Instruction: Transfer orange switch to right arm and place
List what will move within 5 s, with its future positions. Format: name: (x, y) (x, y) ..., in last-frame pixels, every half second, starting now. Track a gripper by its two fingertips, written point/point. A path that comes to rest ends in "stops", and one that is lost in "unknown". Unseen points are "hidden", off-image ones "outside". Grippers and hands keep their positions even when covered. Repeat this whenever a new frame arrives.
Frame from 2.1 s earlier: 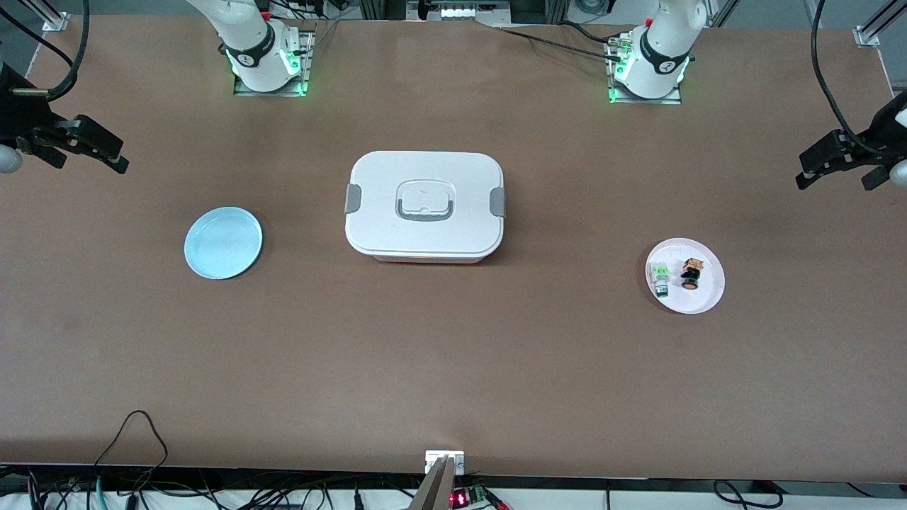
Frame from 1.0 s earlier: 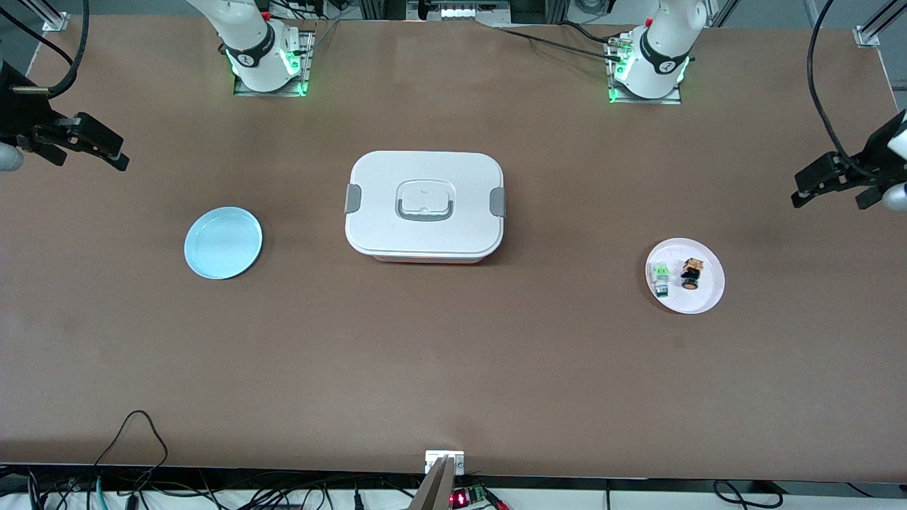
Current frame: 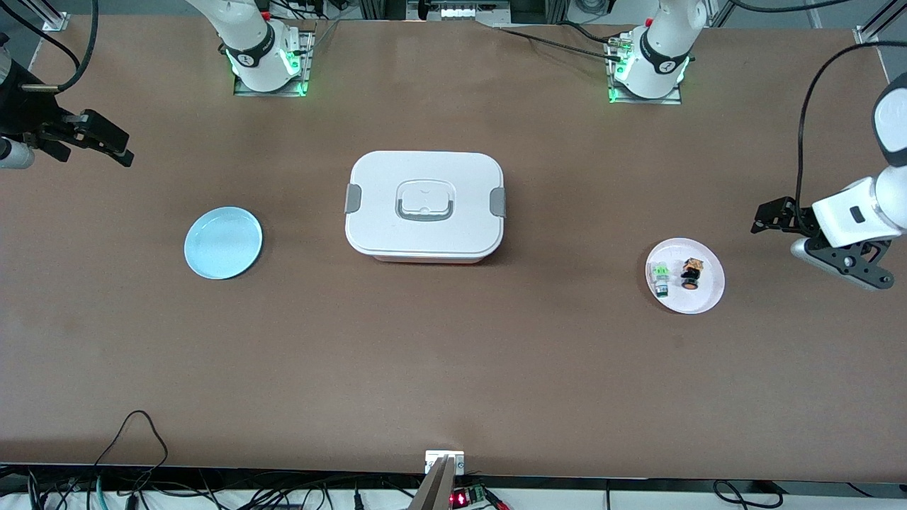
orange and black switch: (692, 273) (692, 273) (692, 273) (692, 273) (692, 273) (692, 273) (686, 265) (621, 234) (535, 178) (446, 116) (397, 84)
robot's left gripper: (755, 229)/(801, 251) (741, 244)/(772, 279) (724, 257)/(739, 296) (706, 254)/(702, 290) (696, 250)/(689, 283) (692, 257)/(688, 283) (689, 259)/(688, 285) (614, 217)/(612, 248) (507, 157)/(502, 198) (422, 85)/(418, 137) (386, 56)/(385, 111)
robot's right gripper: (68, 156)/(127, 161) (73, 157)/(131, 161) (74, 157)/(132, 161) (74, 157)/(132, 161) (74, 157)/(132, 161) (77, 156)/(135, 160) (122, 153)/(170, 151) (207, 134)/(228, 117) (274, 127)/(271, 107) (335, 121)/(328, 102) (392, 114)/(389, 95)

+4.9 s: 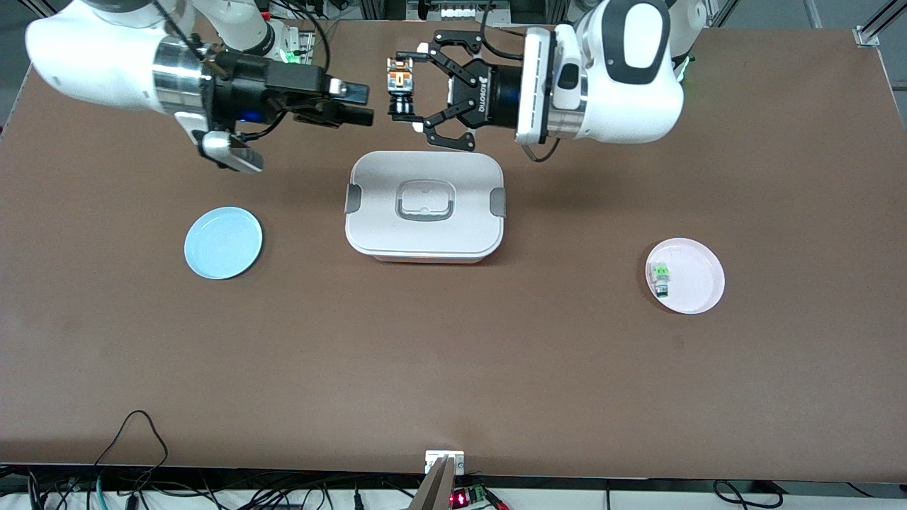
orange and black switch: (400, 86) (387, 75) (383, 67) (379, 61) (375, 58) (372, 60) (368, 62) (348, 81) (318, 107) (268, 141) (233, 172)
robot's left gripper: (395, 60)/(393, 115) (382, 54)/(381, 109) (377, 42)/(375, 99) (374, 37)/(371, 94) (371, 33)/(368, 90) (377, 31)/(375, 101) (406, 64)/(409, 139) (509, 176)/(523, 243) (598, 245)/(621, 296) (681, 261)/(720, 300) (738, 246)/(784, 280)
robot's right gripper: (375, 118)/(372, 99) (409, 104)/(403, 88) (417, 95)/(415, 88) (422, 90)/(421, 85) (426, 84)/(426, 84) (417, 84)/(417, 84) (414, 84)/(414, 84) (402, 98)/(402, 97) (358, 135)/(358, 135) (309, 169)/(309, 169) (271, 196)/(271, 196)

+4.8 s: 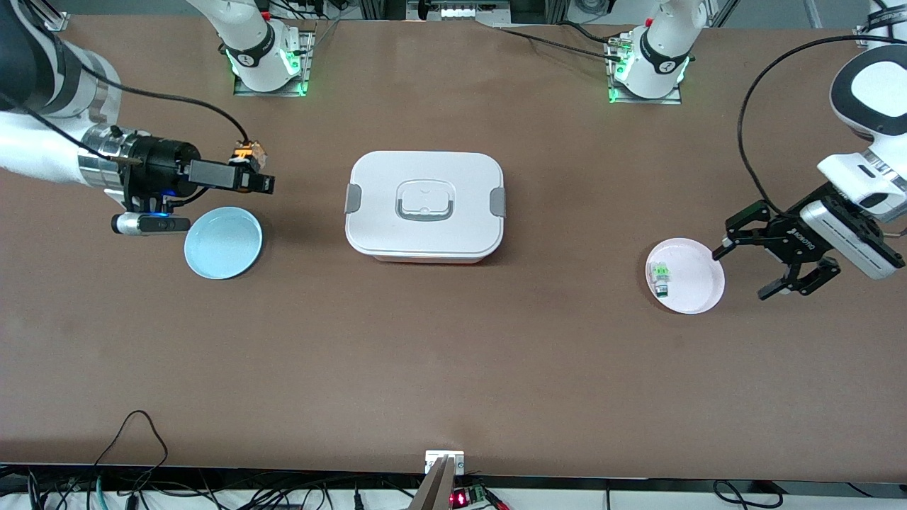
orange and black switch: (247, 160) (213, 190) (206, 201) (208, 211) (210, 221) (213, 231) (219, 222) stops
robot's left gripper: (717, 259)/(760, 295) (770, 219)/(823, 245) (788, 197)/(847, 203) (795, 195)/(857, 196) (794, 195)/(857, 196) (794, 195)/(857, 196) (795, 195)/(857, 196) (801, 195)/(864, 196) stops
robot's right gripper: (285, 187)/(285, 187) (248, 208)/(248, 208) (239, 213)/(239, 212) (241, 221)/(241, 221) (227, 234)/(227, 234) (230, 248)/(230, 248) (232, 257)/(232, 257) (204, 273)/(216, 266) (167, 272)/(207, 263) (123, 239)/(171, 234) (106, 194)/(159, 189)

